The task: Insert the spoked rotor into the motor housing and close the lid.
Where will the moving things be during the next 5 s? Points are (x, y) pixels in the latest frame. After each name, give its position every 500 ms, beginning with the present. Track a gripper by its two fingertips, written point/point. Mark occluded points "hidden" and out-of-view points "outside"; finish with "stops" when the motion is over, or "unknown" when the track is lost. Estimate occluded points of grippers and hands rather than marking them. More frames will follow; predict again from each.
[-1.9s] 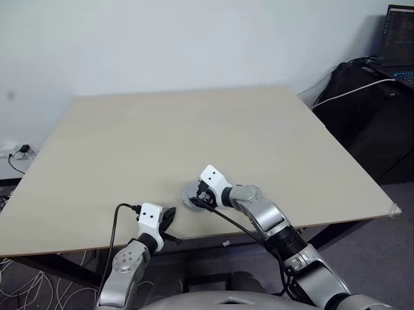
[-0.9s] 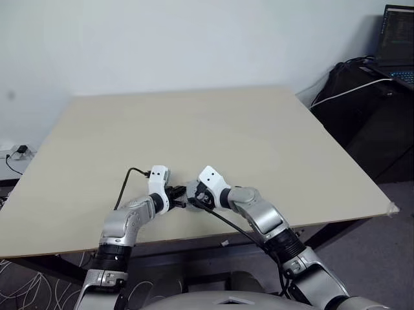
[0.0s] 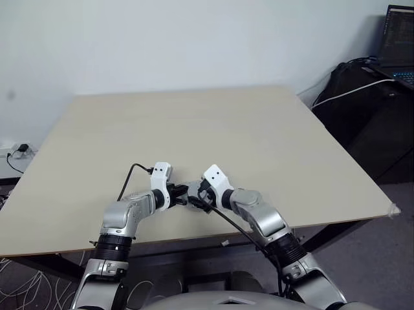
grey round lid: (199, 193) (199, 193) (199, 193) (199, 193) (198, 193) (197, 193) (196, 192) (195, 191) (193, 189) (191, 191) (190, 194)
right gripper: (188, 198)/(204, 183) (203, 196)/(222, 183) (206, 192)/(211, 193) (207, 189)/(214, 196) (204, 188)/(212, 198) (201, 187)/(211, 200) (199, 185)/(209, 200) (199, 186)/(207, 198) (199, 187)/(205, 195) (197, 190)/(203, 197) (195, 194)/(202, 201)

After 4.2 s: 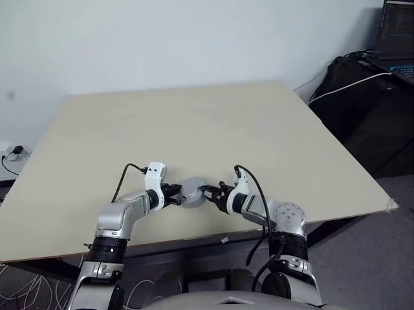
grey round lid: (192, 189) (191, 192) (189, 193) (189, 190) (191, 178) (180, 171) (180, 184) (164, 195) (163, 195) (166, 189) (162, 183)
grey round motor housing: (193, 194) (192, 197) (190, 198) (190, 194) (191, 182) (181, 176) (181, 189) (165, 199) (164, 199) (167, 193) (162, 187)
left gripper: (182, 185)/(183, 188) (181, 185)/(182, 188) (180, 185)/(181, 187) (175, 187)/(176, 191) (168, 204)/(167, 210) (166, 185)/(169, 197) (169, 182)/(171, 198) (173, 182)/(172, 200) (172, 186)/(171, 199) (175, 180)/(174, 193) (171, 173)/(169, 187)
right gripper: (199, 187)/(204, 194) (197, 192)/(203, 199) (195, 194)/(201, 200) (197, 189)/(202, 197) (200, 178)/(205, 186) (192, 172)/(197, 181) (190, 185)/(196, 194) (176, 198)/(182, 207) (175, 198)/(181, 207) (177, 192)/(183, 200) (188, 183)/(195, 193)

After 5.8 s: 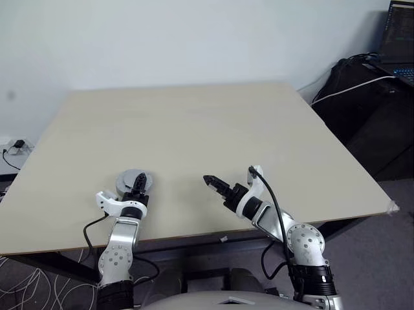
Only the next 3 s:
grey round lid: (135, 183) (134, 172) (133, 172) (131, 178) stops
grey round motor housing: (135, 187) (135, 176) (134, 176) (131, 181) stops
left gripper: (144, 172)/(144, 185) (142, 161)/(143, 174) (140, 156)/(141, 173) (135, 162)/(136, 183) (126, 178)/(129, 198) (134, 189)/(151, 195) (139, 190)/(166, 189)
right gripper: (203, 176)/(208, 185) (201, 179)/(207, 188) (201, 180)/(206, 188) (202, 179)/(207, 188) (202, 178)/(207, 187) (210, 186)/(224, 186) (228, 190)/(252, 185)

